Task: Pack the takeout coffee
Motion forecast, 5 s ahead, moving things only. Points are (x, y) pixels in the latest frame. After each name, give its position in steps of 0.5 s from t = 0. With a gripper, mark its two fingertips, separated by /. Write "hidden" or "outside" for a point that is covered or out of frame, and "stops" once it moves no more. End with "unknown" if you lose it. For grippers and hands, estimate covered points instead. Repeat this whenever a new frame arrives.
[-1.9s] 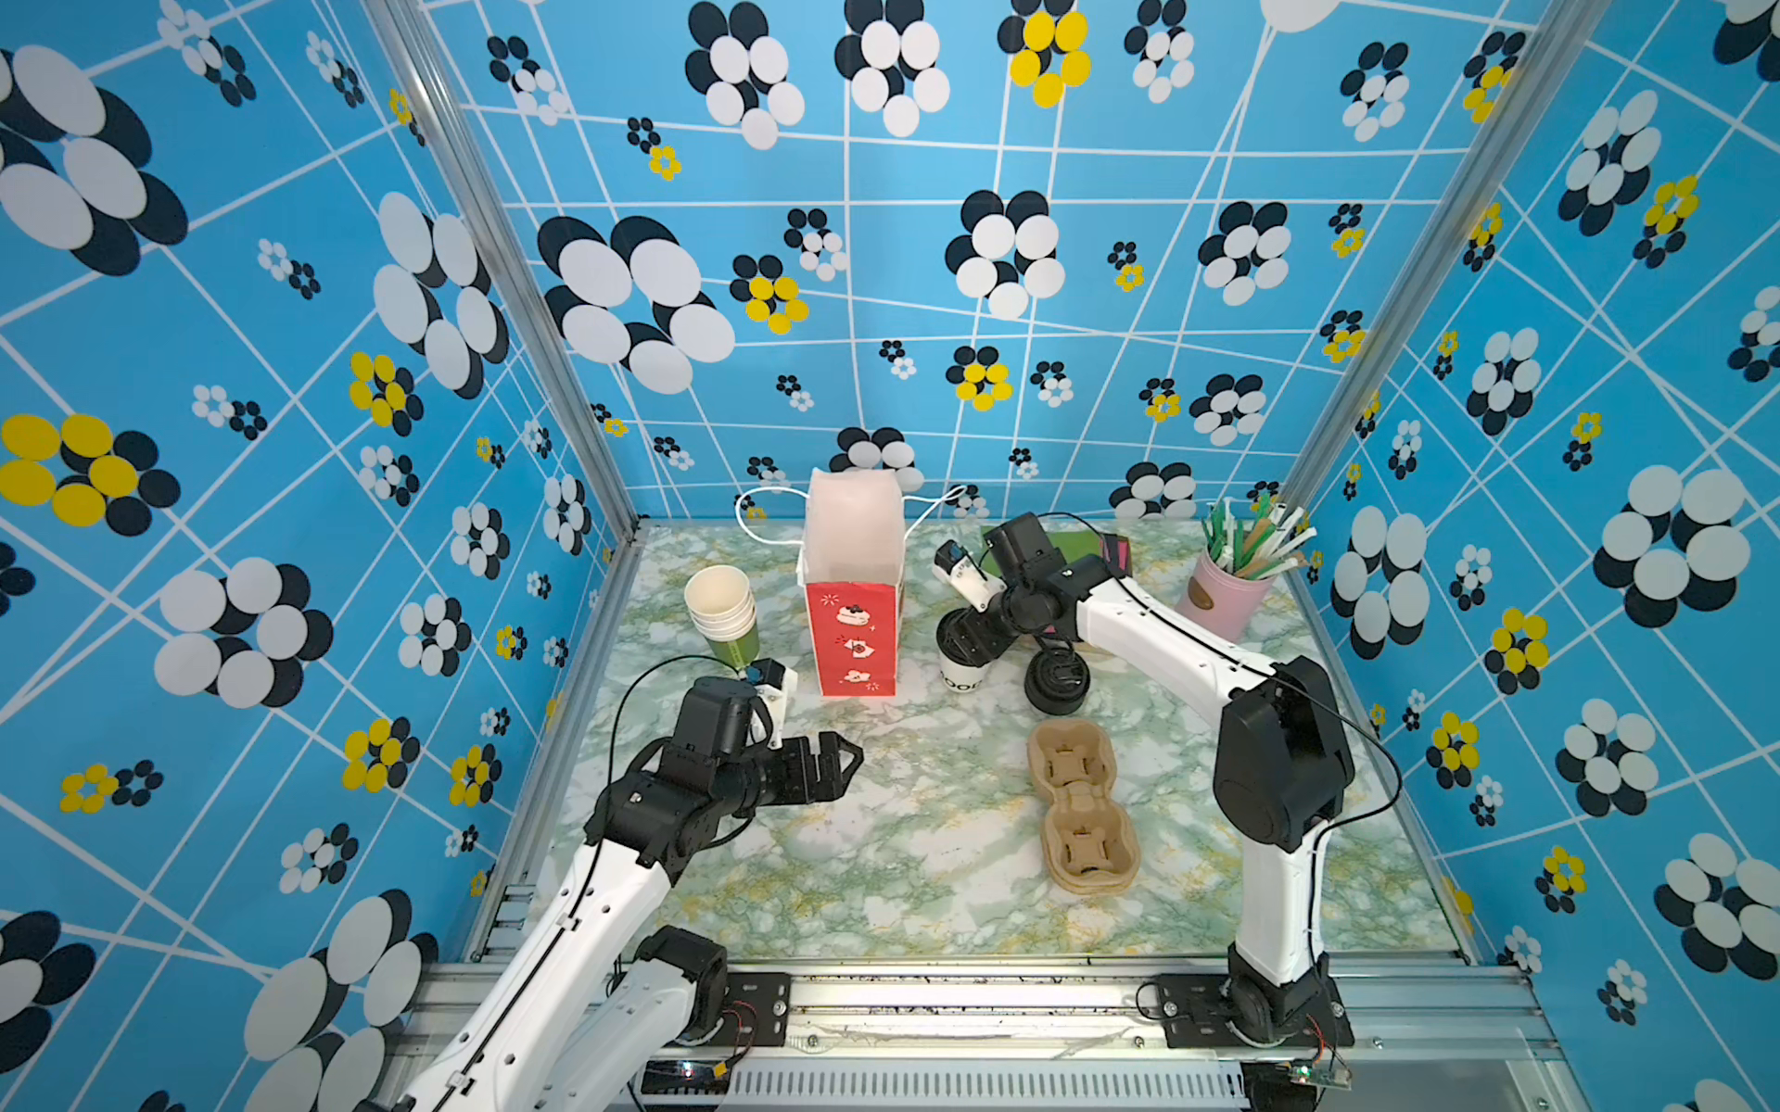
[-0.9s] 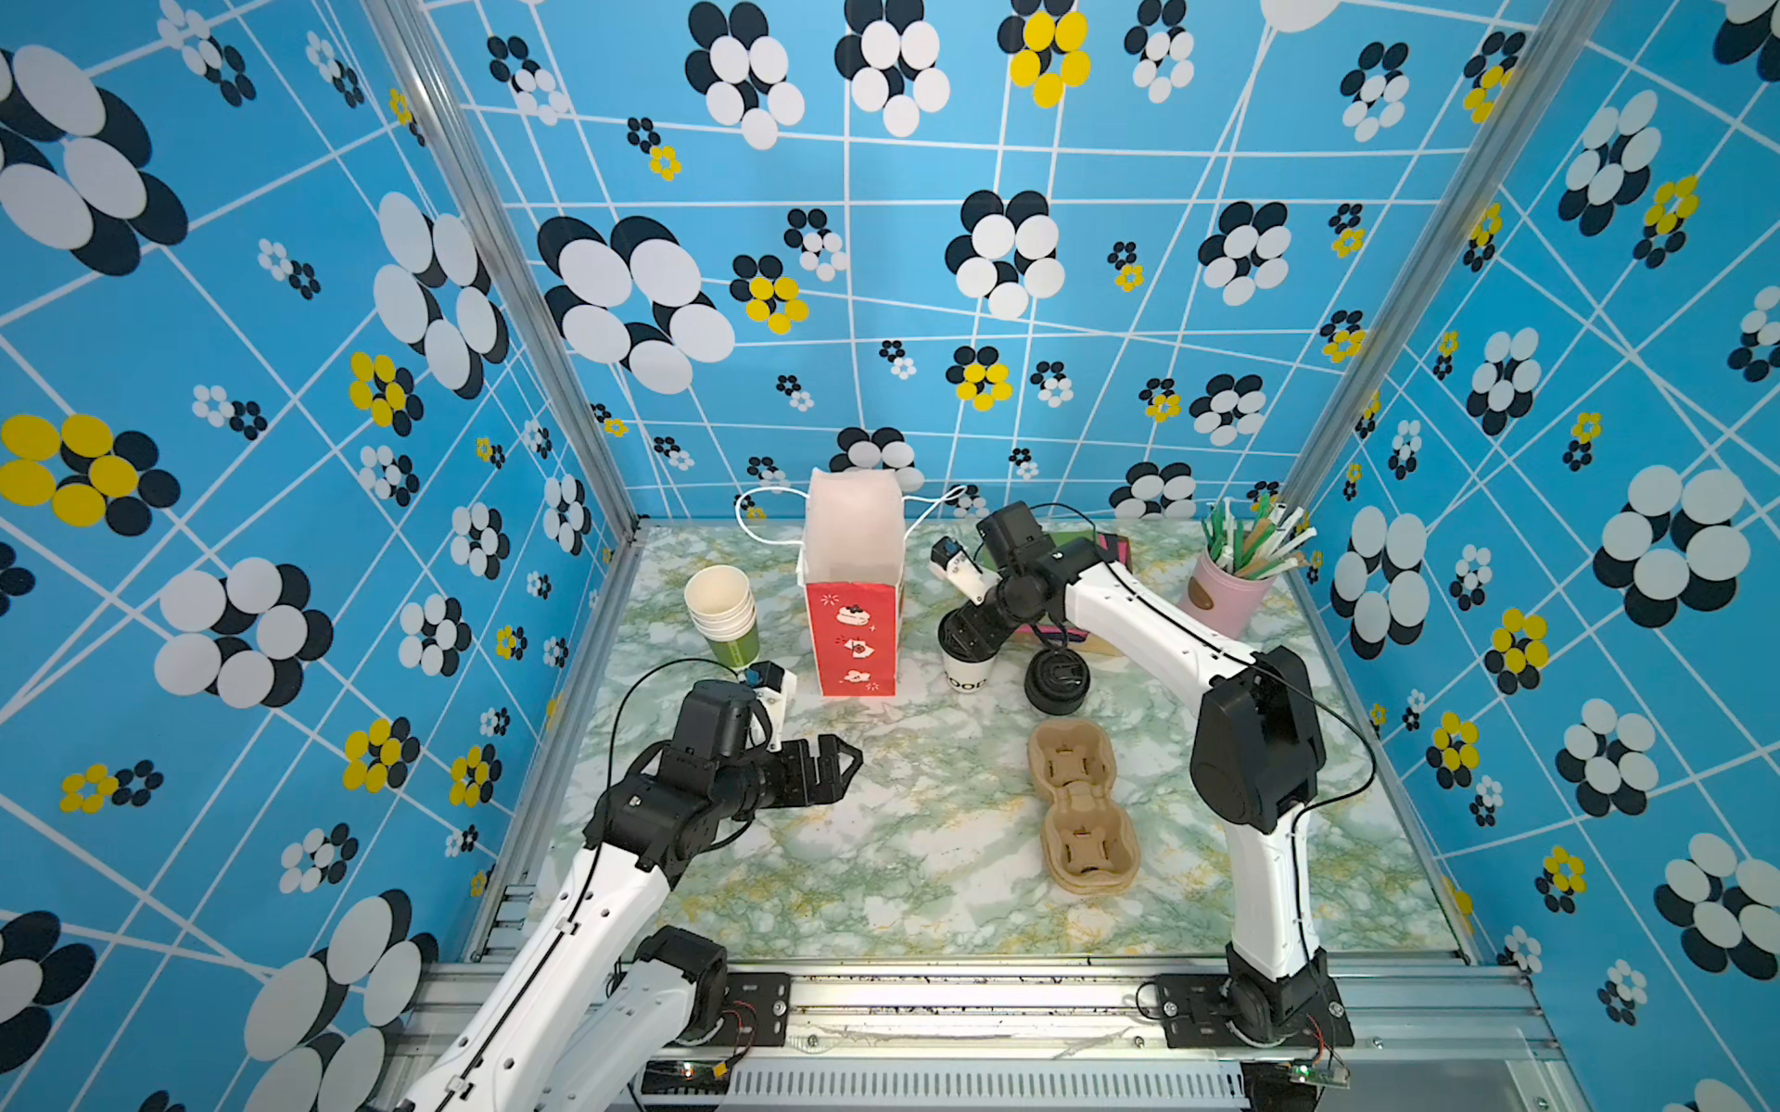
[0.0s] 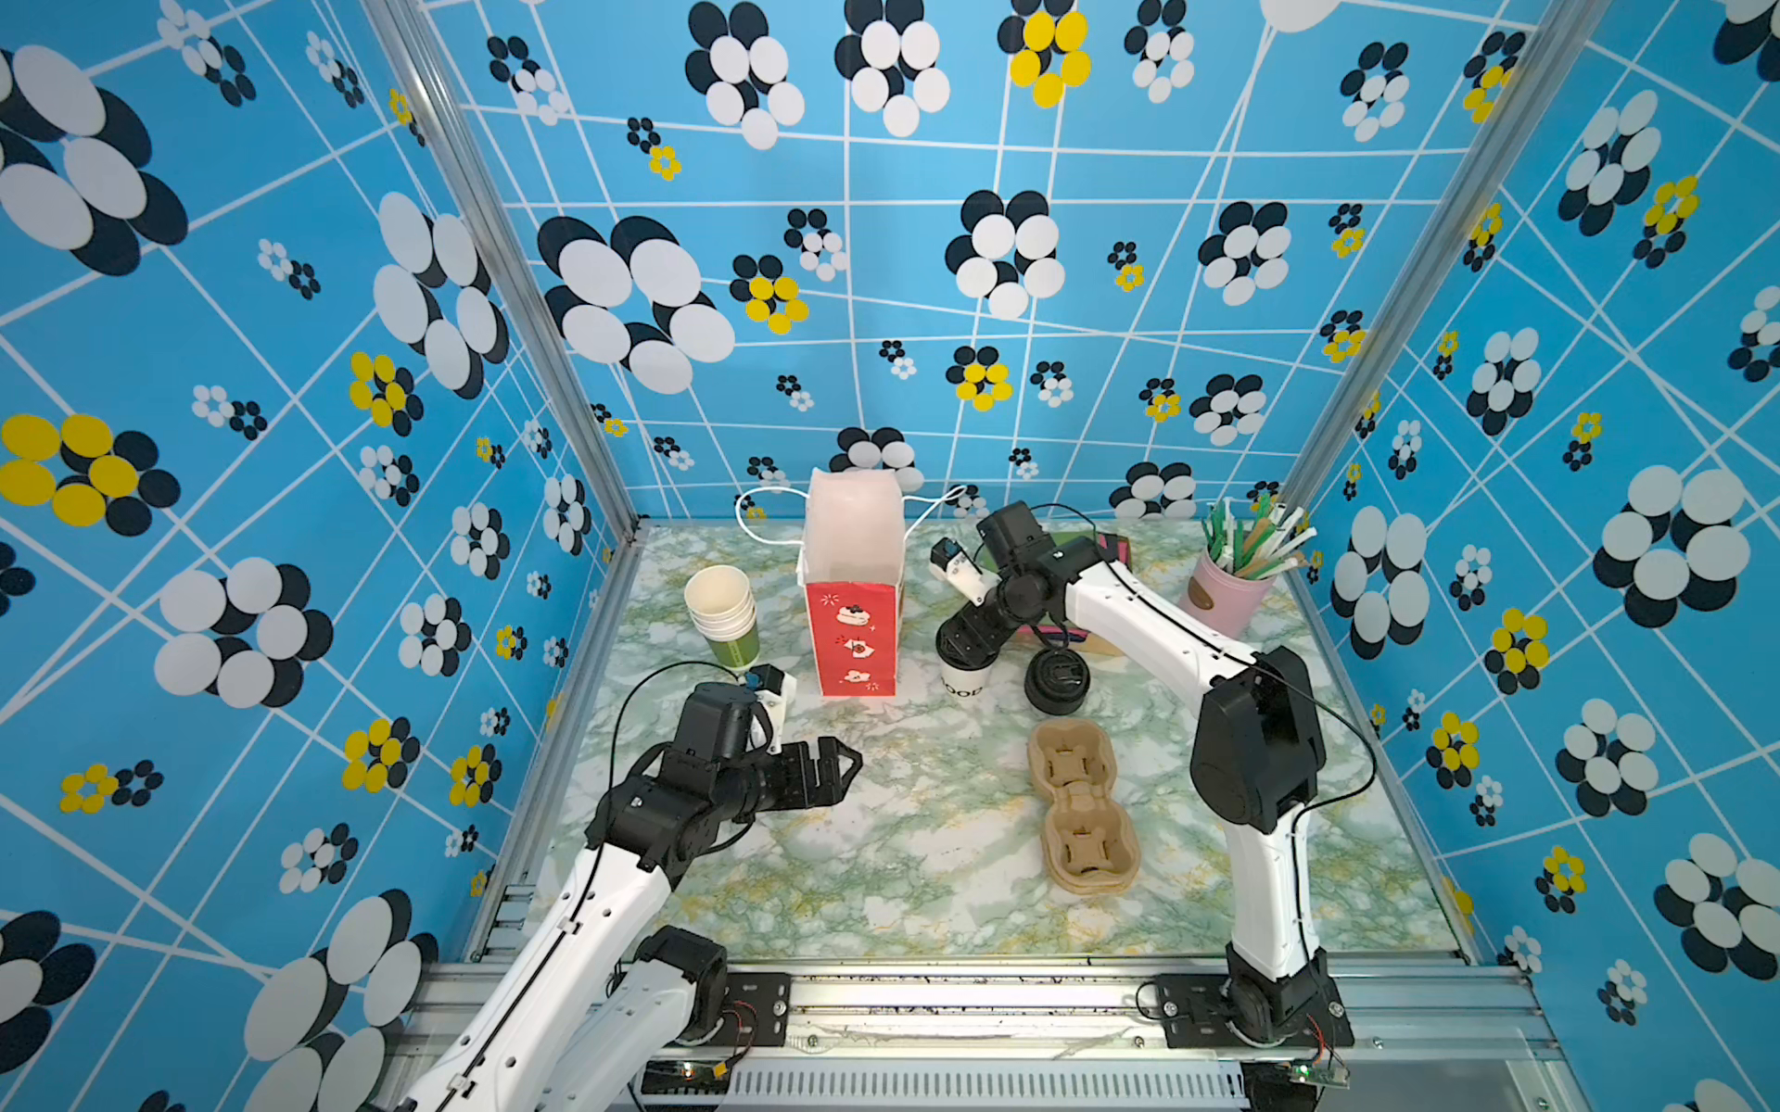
red and white paper bag: (854, 587) (854, 587) (854, 587) (854, 587) (854, 587) (842, 606) (825, 639) (836, 706) (845, 723) stops
robot's left gripper: (799, 764)/(861, 758) (798, 763)/(861, 757) (789, 687)/(855, 688) (786, 498)/(844, 503) (793, 513)/(825, 516) (805, 523)/(805, 523) (776, 579)/(776, 579) (790, 663)/(790, 663) (785, 694)/(797, 675) (758, 690)/(781, 651) (752, 584)/(836, 594)
robot's right gripper: (946, 649)/(984, 611) (940, 641)/(982, 603) (949, 611)/(997, 571) (994, 634)/(1049, 596) (1015, 660)/(1073, 627) (1019, 669)/(1078, 637) (1018, 668)/(1076, 637) (1017, 669)/(1073, 639) (1021, 675)/(1077, 644) (1021, 675)/(1076, 644) (1033, 696)/(1091, 666)

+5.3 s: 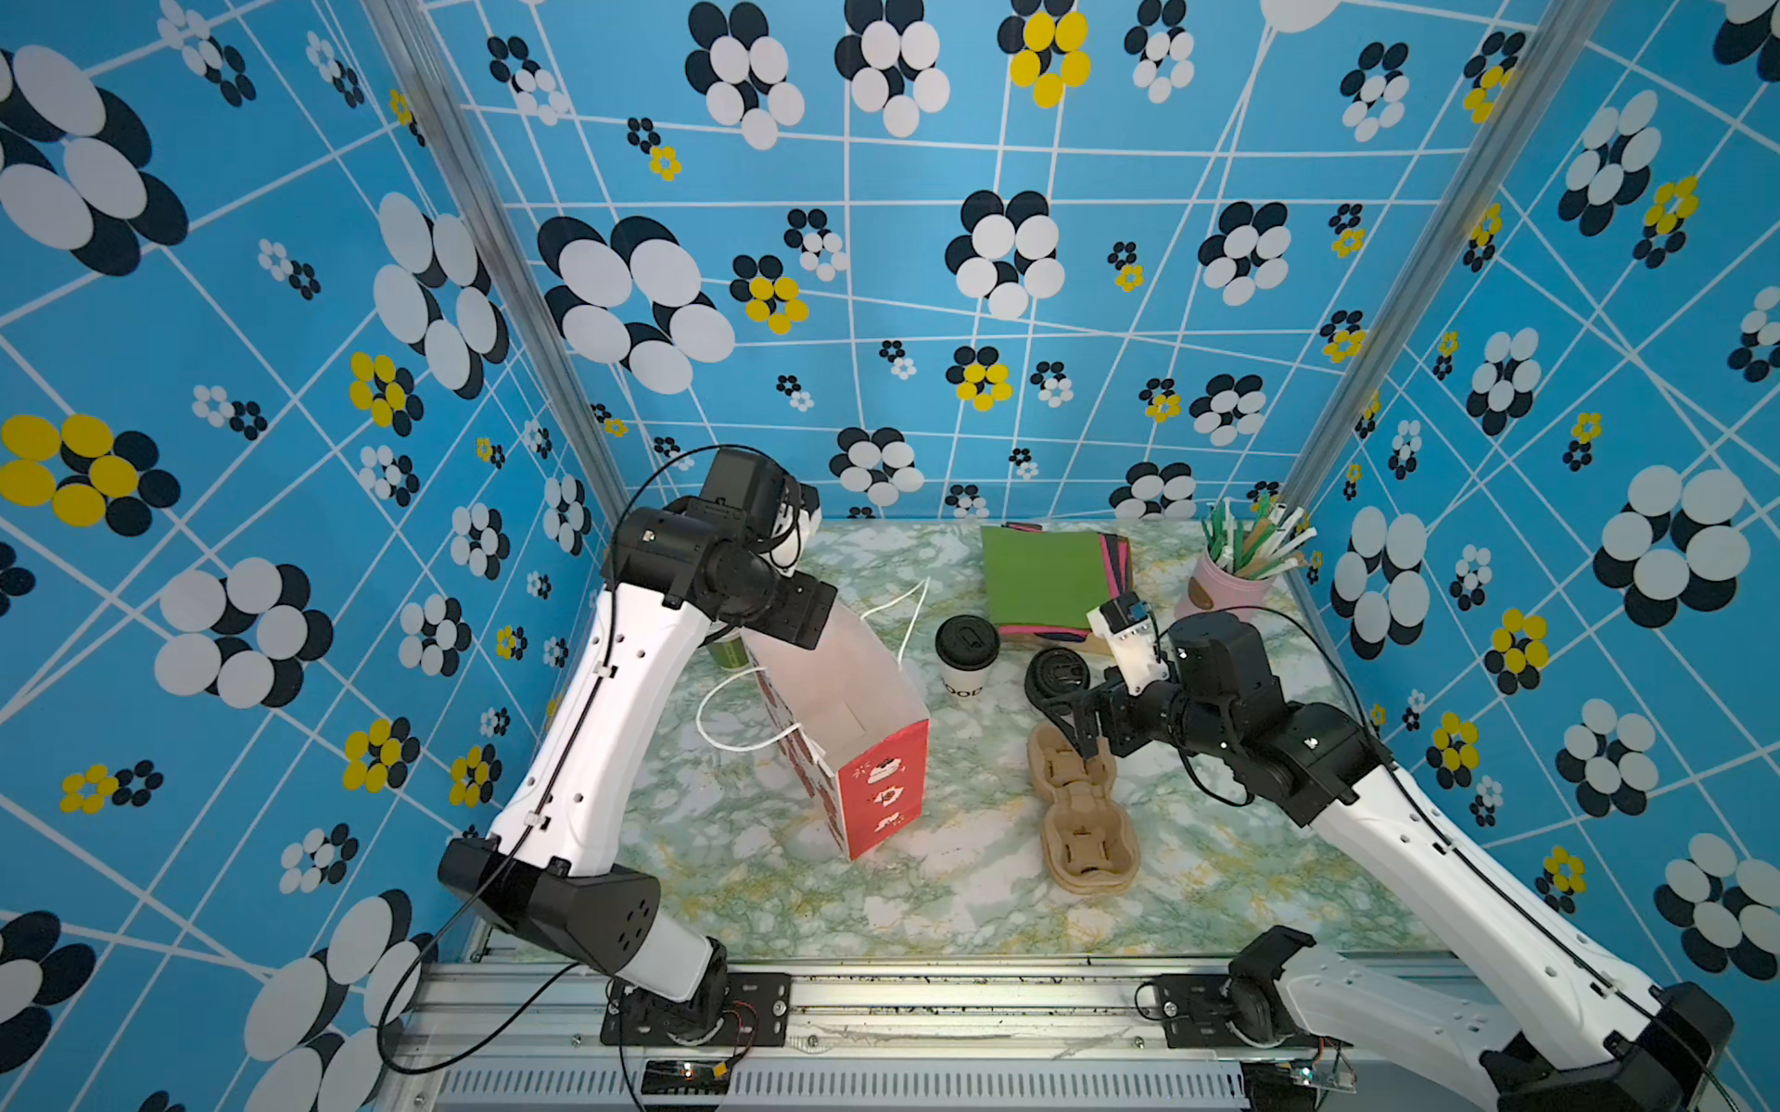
brown cardboard cup carrier: (1082, 806) (1082, 806) (1082, 806) (1082, 806) (1082, 806) (1082, 806) (1082, 806) (1082, 806) (1082, 806) (1084, 802) (1092, 772)
robot's left gripper: (759, 596)/(824, 619) (767, 598)/(805, 611) (783, 602)/(789, 604) (788, 618)/(788, 618) (780, 644)/(798, 644) stops
robot's right gripper: (1045, 707)/(1104, 677) (1051, 718)/(1111, 688) (1052, 724)/(1112, 694) (1055, 729)/(1115, 700) (1059, 738)/(1121, 710) (1075, 745)/(1142, 734) (1087, 772)/(1135, 771) (1069, 801)/(1111, 796) (1062, 799)/(1092, 794) (1069, 797)/(1089, 795) (1083, 771)/(1101, 768)

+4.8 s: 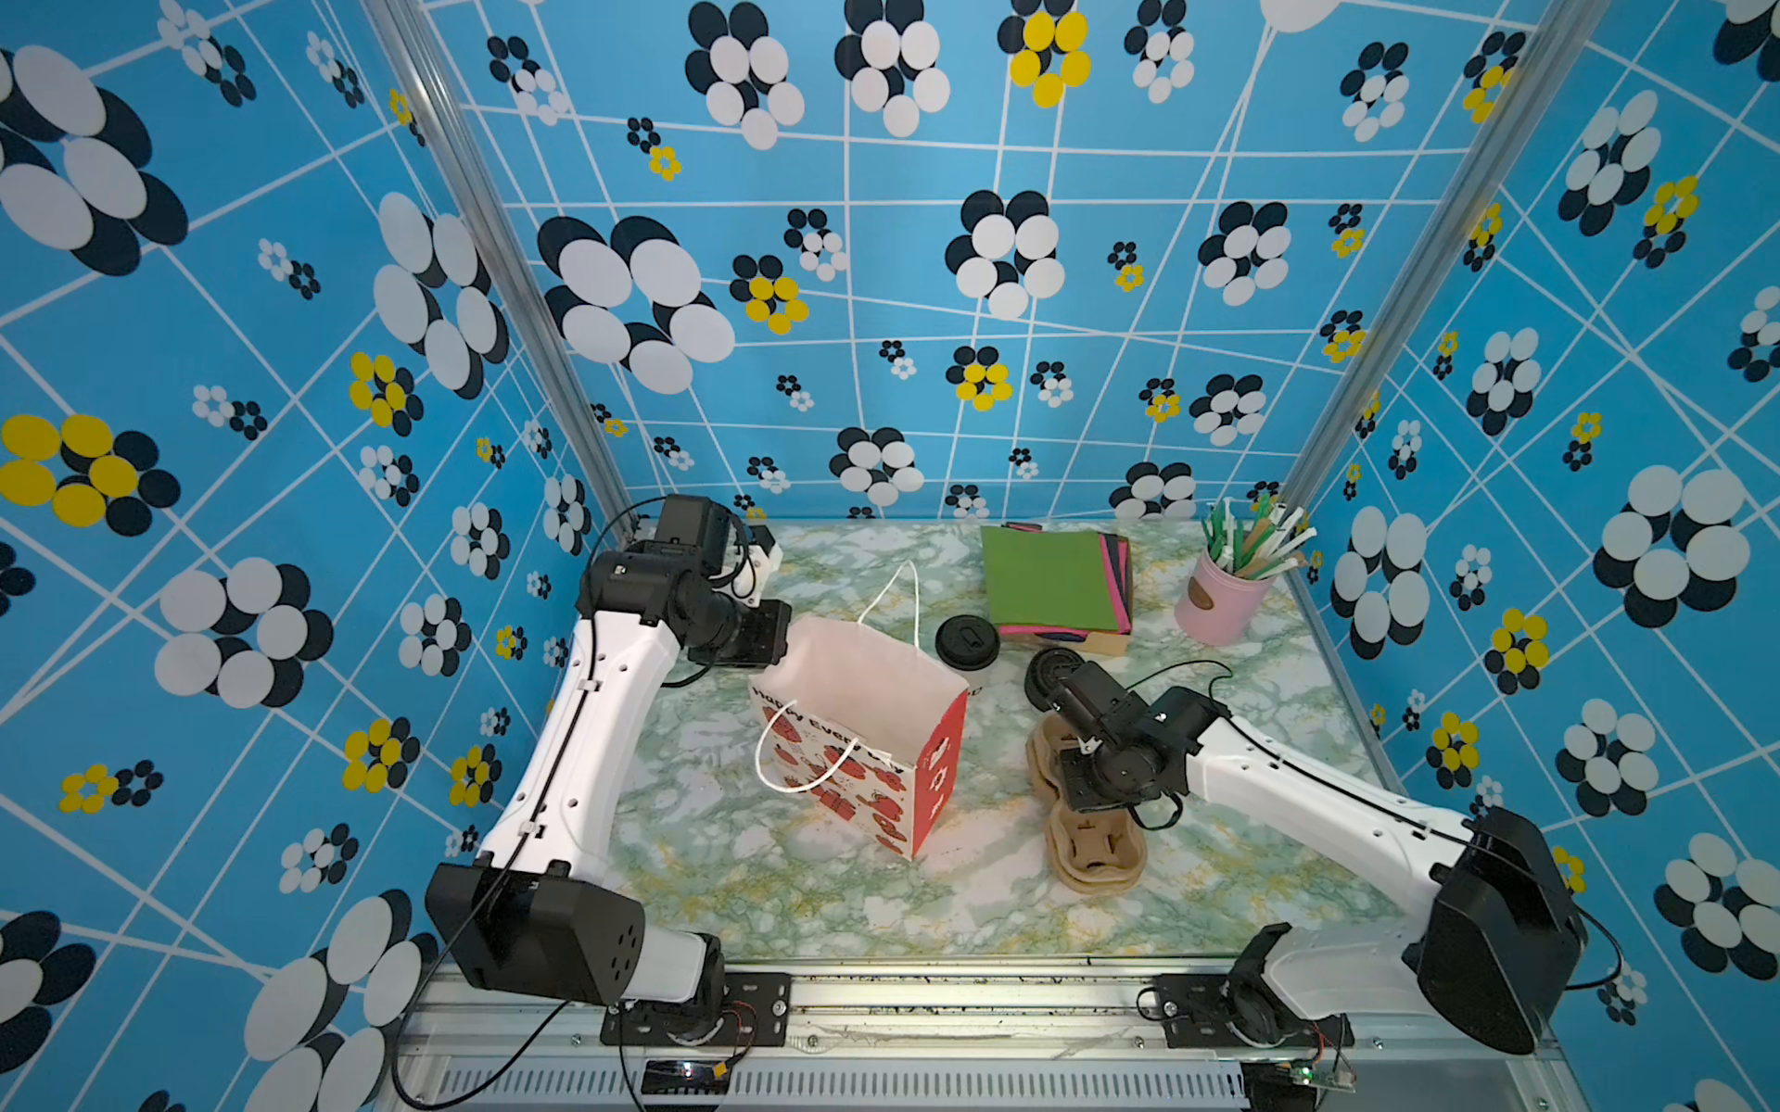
brown cardboard cup carrier: (1087, 795) (1099, 737) (1011, 635) (938, 616) (873, 651) (876, 676) (879, 701) (873, 717) (873, 728) (870, 737) (868, 745)
robot's right gripper: (1076, 792)/(1093, 789) (1087, 732)/(1105, 728) (1032, 615)/(1048, 609) (895, 622)/(909, 613) (868, 654)/(881, 643) (877, 683)/(888, 671) (879, 717)/(889, 703) (876, 730)/(886, 717) (878, 746)/(887, 734) (877, 762)/(886, 750) (874, 779)/(882, 767)

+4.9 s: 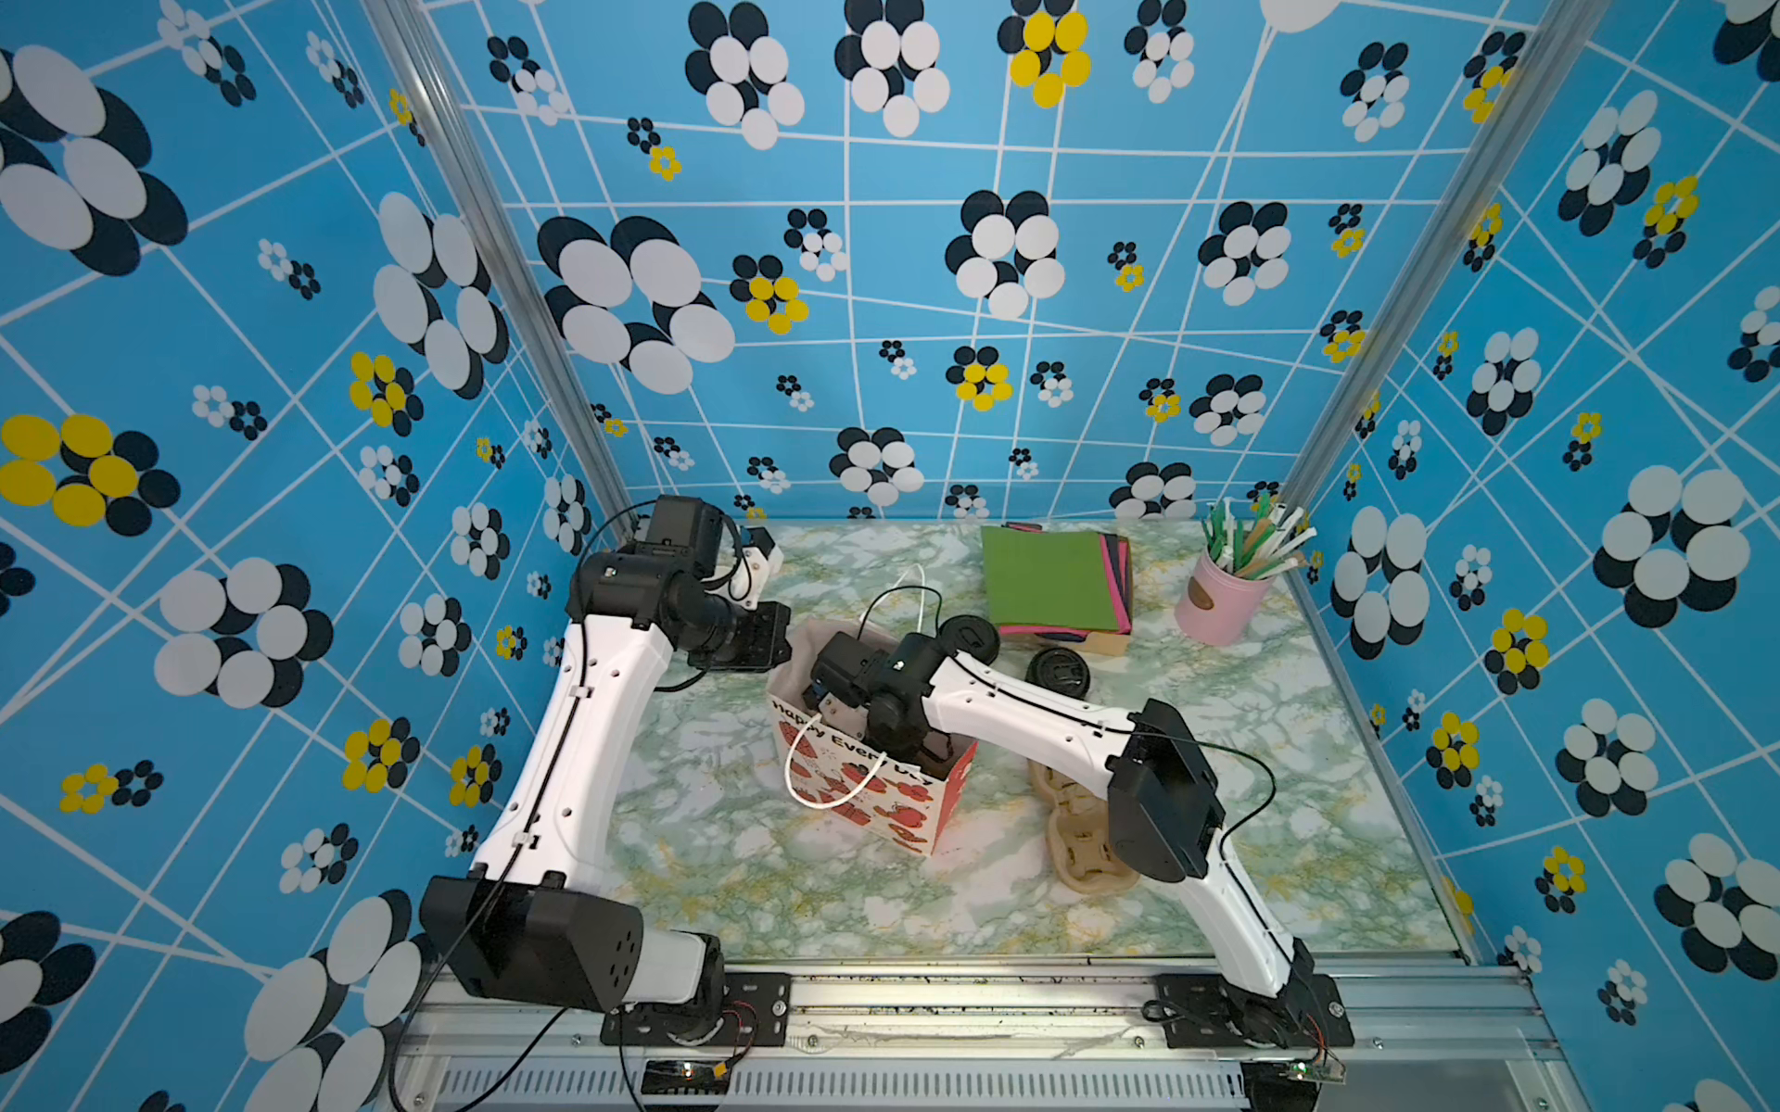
red and white paper bag: (871, 734) (871, 734) (871, 734) (859, 726) (862, 734) (859, 734) (859, 734) (847, 740) (826, 746) (813, 748) (811, 748)
brown cardboard cup carrier: (868, 745) hidden hidden hidden hidden hidden hidden (840, 776) (828, 779) stops
robot's left gripper: (790, 651)/(791, 651) (790, 653)/(791, 653) (790, 653)/(790, 653) (787, 654)/(787, 654) (783, 656)/(784, 656) (782, 661)/(783, 661) (782, 663)/(782, 663) (769, 671)/(769, 671) (732, 685)/(732, 685) stops
robot's right gripper: (874, 776)/(882, 764) (875, 789)/(885, 775) (875, 794)/(889, 774) (862, 790)/(884, 760) (843, 767)/(878, 725) (835, 737)/(876, 690) (826, 694)/(875, 643) (894, 643)/(960, 581) (965, 627)/(1034, 582) (955, 626)/(1020, 591) (936, 641)/(995, 609)

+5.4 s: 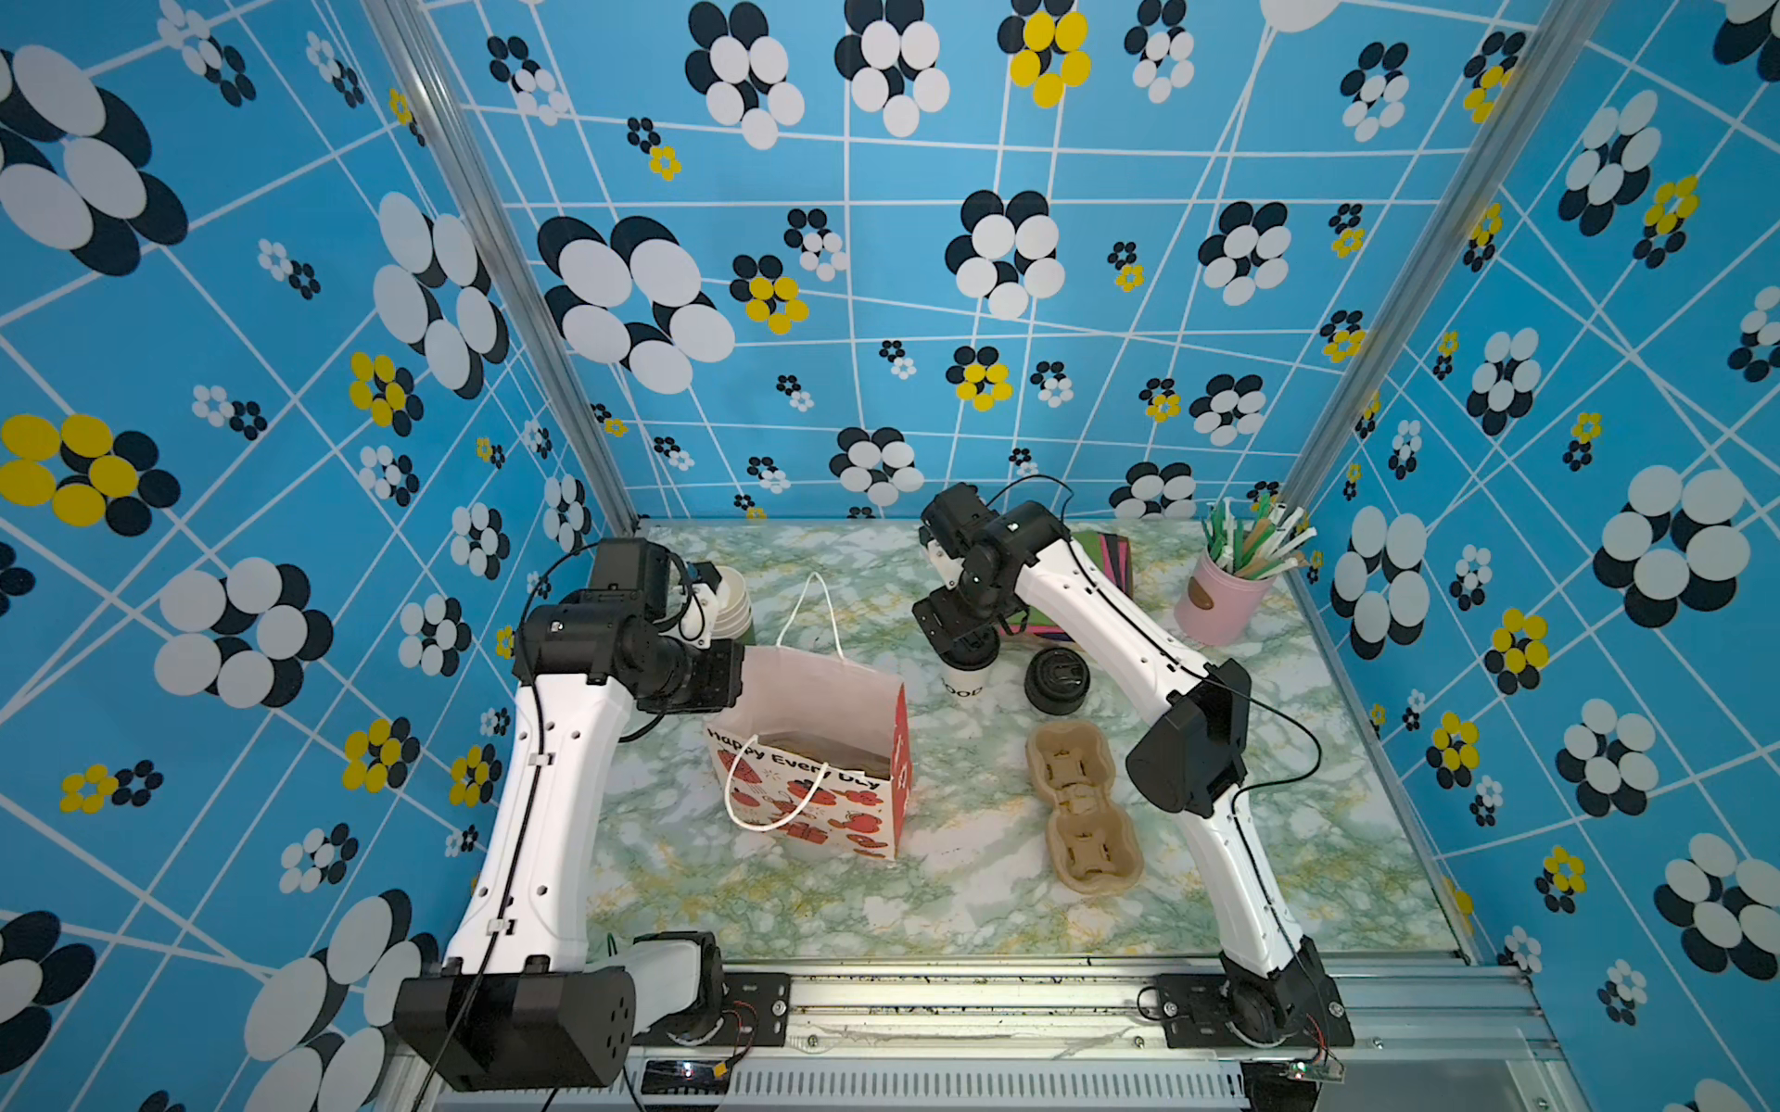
red and white paper bag: (809, 748) (809, 748) (809, 748) (809, 748) (809, 748) (815, 748) (829, 748) (858, 746) (876, 745) stops
brown cardboard cup carrier: (818, 778) (818, 778) (818, 778) (818, 778) (818, 778) (821, 777) (833, 773) (861, 768) (878, 766) stops
white coffee cup with black lid: (965, 653) (965, 653) (965, 653) (965, 653) (965, 653) (969, 643) (980, 627) (1010, 612) (1022, 609) (1004, 617) (985, 623)
robot's left gripper: (742, 687)/(742, 687) (743, 686)/(744, 686) (743, 687)/(744, 687) (745, 686)/(745, 686) (747, 687)/(747, 687) (750, 687)/(751, 687) (761, 679)/(762, 679) (792, 674)/(793, 674) (826, 664)/(826, 664) stops
robot's right gripper: (932, 639)/(990, 608) (941, 648)/(993, 621) (944, 651)/(991, 627) (943, 654)/(989, 631) (947, 653)/(987, 632) (951, 650)/(989, 629) (965, 625)/(1006, 602) (1005, 610)/(1050, 584) (1034, 612)/(1080, 584) (1013, 625)/(1058, 591) (996, 637)/(1040, 598)

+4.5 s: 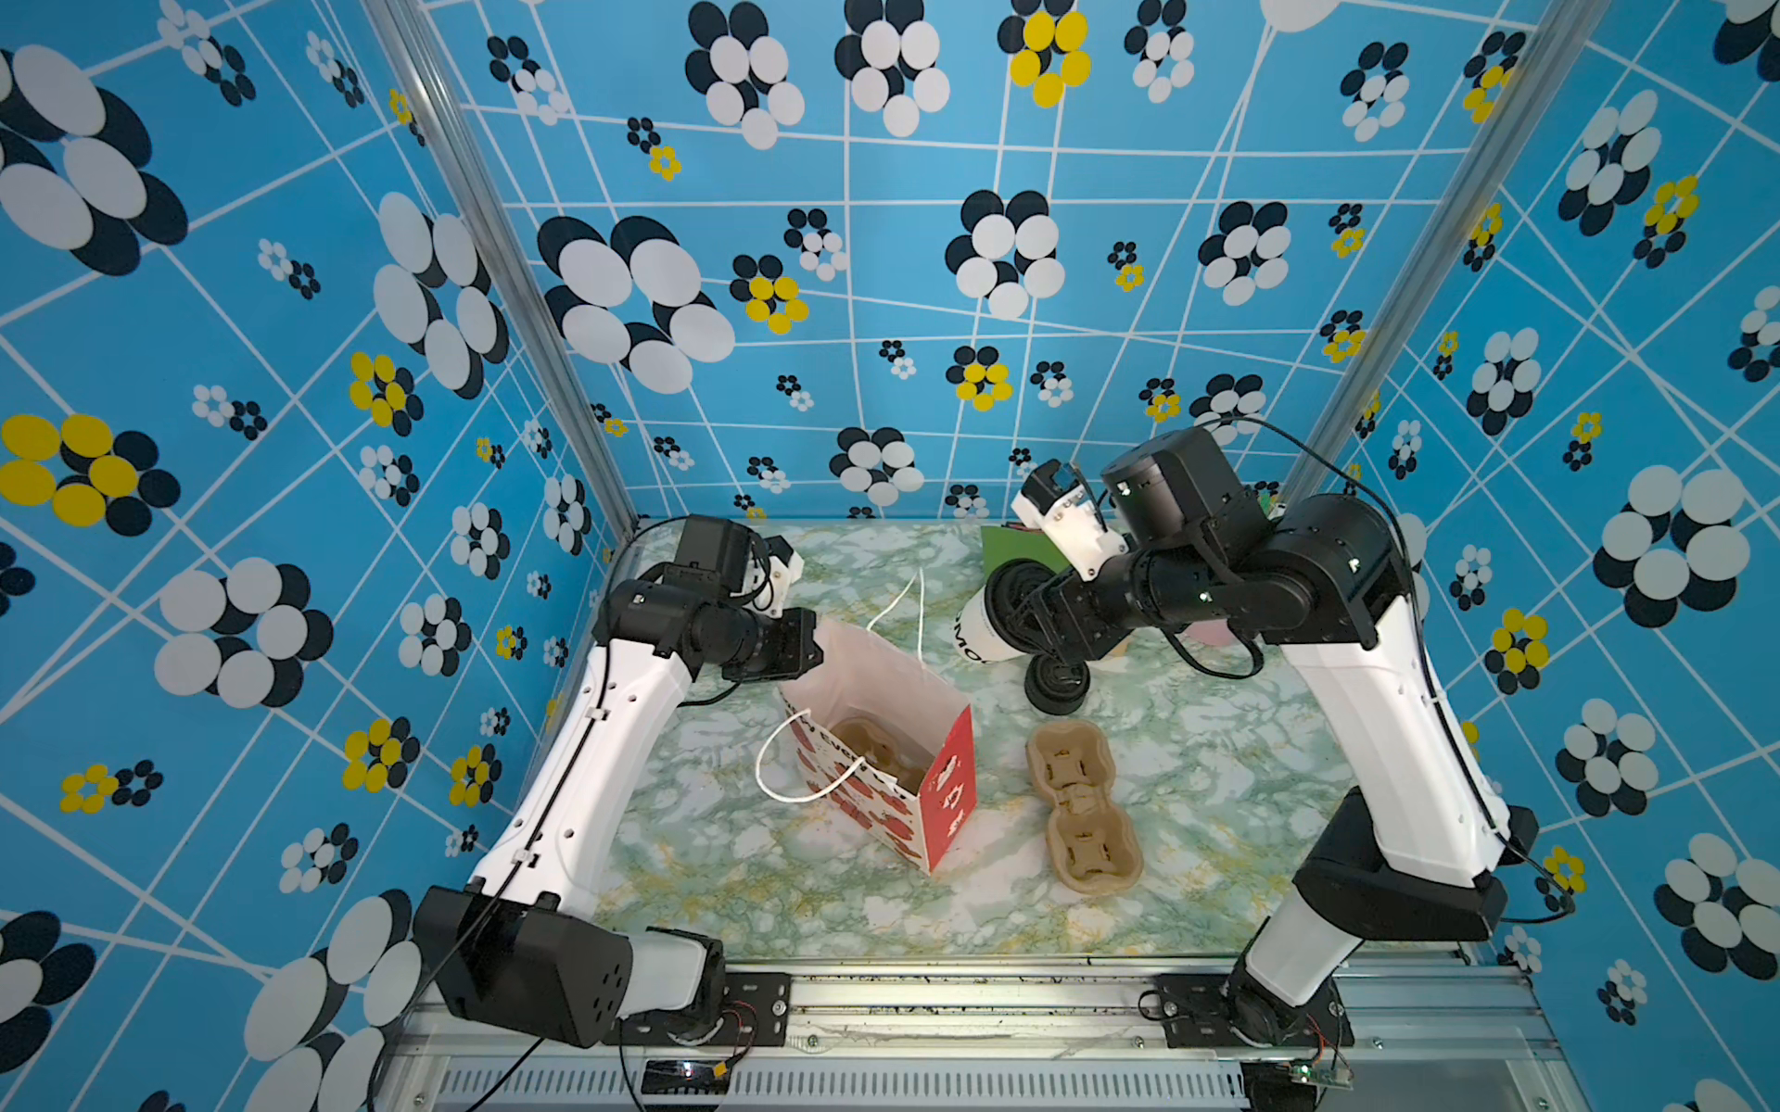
white coffee cup with black lid: (1004, 617) (985, 623) (927, 671) (899, 699) (900, 730) (904, 745) (907, 753) hidden hidden hidden hidden
robot's right gripper: (1013, 625)/(1058, 591) (996, 637)/(1040, 598) (938, 686)/(979, 640) (897, 710)/(937, 666) (891, 752)/(927, 710) (891, 768)/(925, 724) (902, 782)/(931, 736) stops

